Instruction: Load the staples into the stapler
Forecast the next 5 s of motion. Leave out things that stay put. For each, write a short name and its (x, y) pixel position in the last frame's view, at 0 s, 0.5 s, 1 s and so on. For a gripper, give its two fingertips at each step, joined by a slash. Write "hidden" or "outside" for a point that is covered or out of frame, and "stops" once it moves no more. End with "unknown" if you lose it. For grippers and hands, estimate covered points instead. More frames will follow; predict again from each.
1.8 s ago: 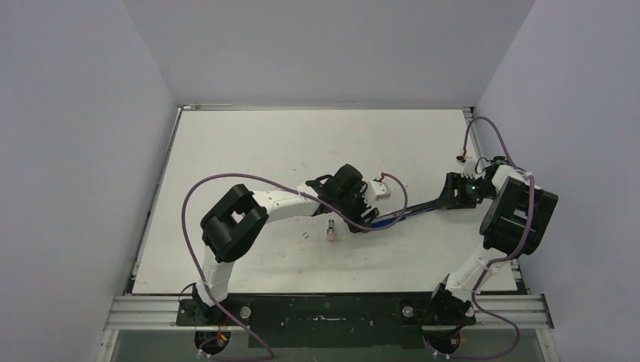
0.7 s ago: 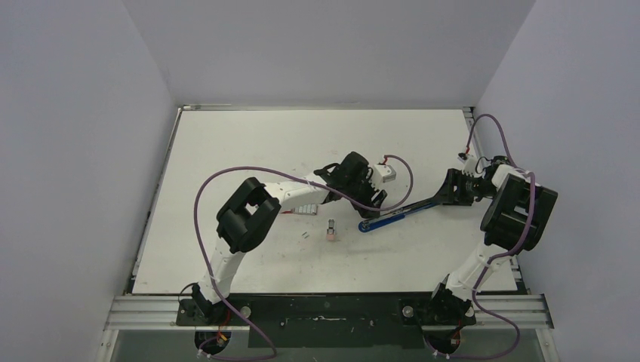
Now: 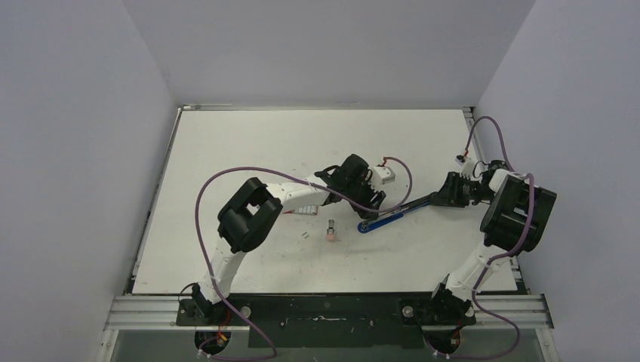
blue stapler: (399, 213) (399, 213) (399, 213) (399, 213) (399, 213) (397, 217) (394, 223) (393, 226) (392, 226) (389, 223) (383, 219)
robot's right gripper: (431, 202)/(436, 203) (433, 192)/(442, 194) (430, 192)/(441, 194) (437, 199)/(447, 190) (428, 206)/(433, 191) (430, 206)/(433, 196) (433, 222)/(436, 213) (430, 234)/(432, 225) (432, 231)/(433, 223) (427, 222)/(429, 214) (416, 211)/(417, 202)

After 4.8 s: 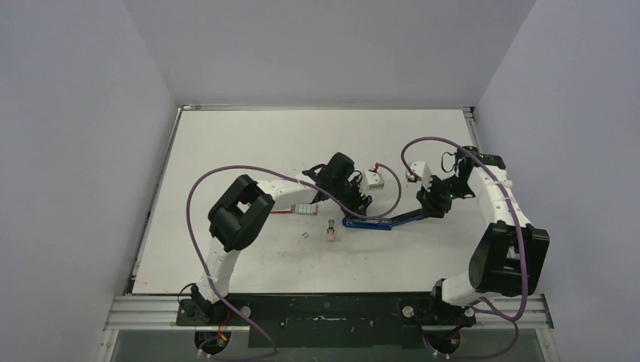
blue stapler: (385, 220) (380, 218) (374, 216) (371, 216) (369, 216) (368, 218) (367, 219) (366, 221) (369, 222) (374, 222) (384, 224)
robot's left gripper: (362, 206)/(366, 218) (362, 206)/(365, 217) (361, 205)/(365, 217) (360, 204)/(363, 216) (357, 205)/(360, 216) (352, 205)/(356, 216) (350, 205)/(354, 216) (350, 205)/(353, 217) (347, 206)/(351, 219) (345, 211)/(349, 223) (339, 188)/(343, 202)
robot's right gripper: (421, 215)/(422, 207) (403, 205)/(405, 196) (389, 202)/(390, 193) (375, 203)/(376, 194) (367, 204)/(368, 196) (360, 205)/(361, 197) (356, 207)/(357, 199) (352, 210)/(354, 202) (350, 213)/(351, 206) (354, 213)/(356, 205) (362, 219)/(365, 209)

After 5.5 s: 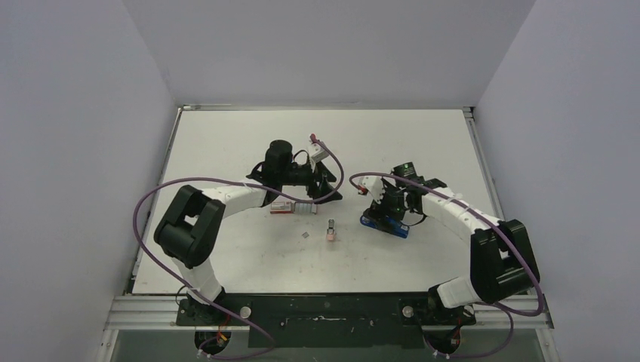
blue stapler: (385, 224) (385, 224) (382, 220) (376, 211) (372, 207) (371, 205) stops
robot's left gripper: (337, 180)/(343, 196) (334, 181)/(341, 197) (333, 181)/(341, 196) (340, 186)/(350, 191) stops
robot's right gripper: (379, 228)/(387, 207) (398, 238)/(403, 223) (397, 233)/(399, 225) (389, 220)/(392, 212) (385, 219)/(388, 213) (377, 219)/(382, 208) (378, 216)/(382, 208) (377, 209)/(381, 201) (378, 215)/(383, 205) (376, 208)/(380, 200) (377, 208)/(380, 202)

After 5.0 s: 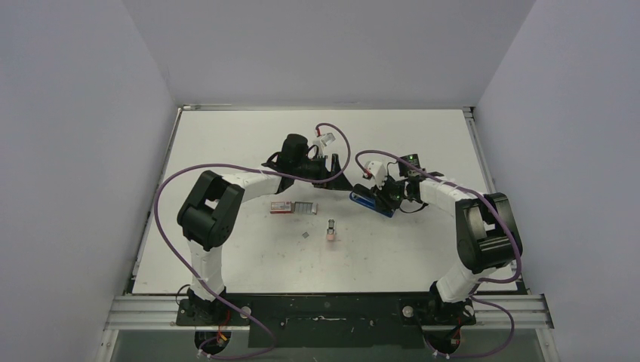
blue stapler: (372, 201) (371, 194) (368, 190) (364, 190) (363, 190) (363, 191) (373, 192) (378, 200) (379, 201) (379, 201) hidden
robot's left gripper: (341, 186)/(353, 188) (343, 184)/(354, 183) (348, 185)/(359, 178) (352, 187)/(362, 177) (356, 184)/(359, 180) (352, 190)/(361, 181) (342, 185)/(354, 181) (320, 166)/(337, 175) (294, 155)/(314, 171) (274, 174)/(293, 185) (256, 166)/(277, 175)
robot's right gripper: (377, 208)/(380, 202) (376, 201)/(379, 195) (373, 196)/(376, 190) (366, 198)/(369, 191) (367, 197)/(370, 190) (368, 197)/(371, 190) (378, 198)/(381, 191) (383, 206)/(385, 200) (383, 210)/(391, 192) (349, 218)/(351, 193) (338, 245)/(335, 222)

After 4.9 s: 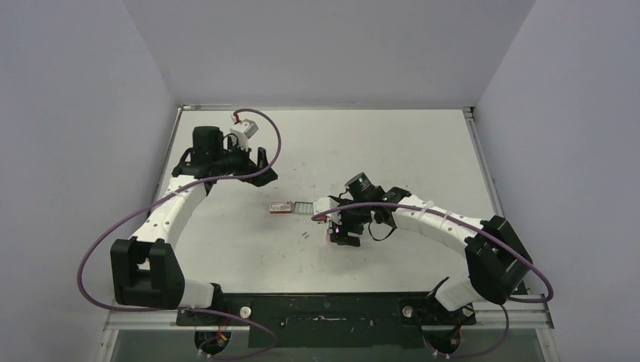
small pink stapler: (331, 231) hidden hidden hidden hidden (337, 229) hidden (337, 216) (338, 214) stops
robot's left gripper: (257, 166)/(278, 176) (257, 166)/(277, 175) (257, 164)/(276, 173) (258, 167)/(277, 176) (259, 167)/(278, 177) (266, 169)/(284, 181) (283, 181)/(300, 197) (294, 194)/(312, 211) (299, 190)/(316, 208) (319, 207)/(337, 226) (326, 210)/(342, 226)
robot's right gripper: (338, 243)/(335, 219) (334, 249)/(332, 231) (329, 240)/(329, 232) (327, 235)/(327, 229) (326, 233)/(327, 229) (328, 229)/(329, 222) (330, 228)/(334, 216) (334, 225)/(338, 212) (338, 212)/(342, 198) (357, 198)/(362, 182) (371, 197)/(378, 183)

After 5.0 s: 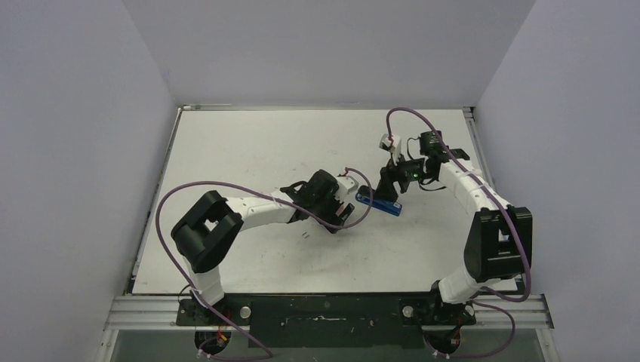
small pink stapler: (342, 211) hidden hidden (337, 207) (343, 198) (349, 194) hidden hidden hidden hidden hidden
robot's left gripper: (326, 210)/(342, 226) (330, 215)/(341, 228) (333, 215)/(340, 222) (331, 215)/(335, 221) (338, 198)/(340, 206) (344, 193)/(345, 201) stops
robot's right gripper: (372, 197)/(379, 182) (381, 184)/(397, 165) (391, 179)/(412, 161) (386, 179)/(405, 162) (370, 185)/(383, 175) (349, 192)/(355, 190) (343, 198)/(347, 196) stops

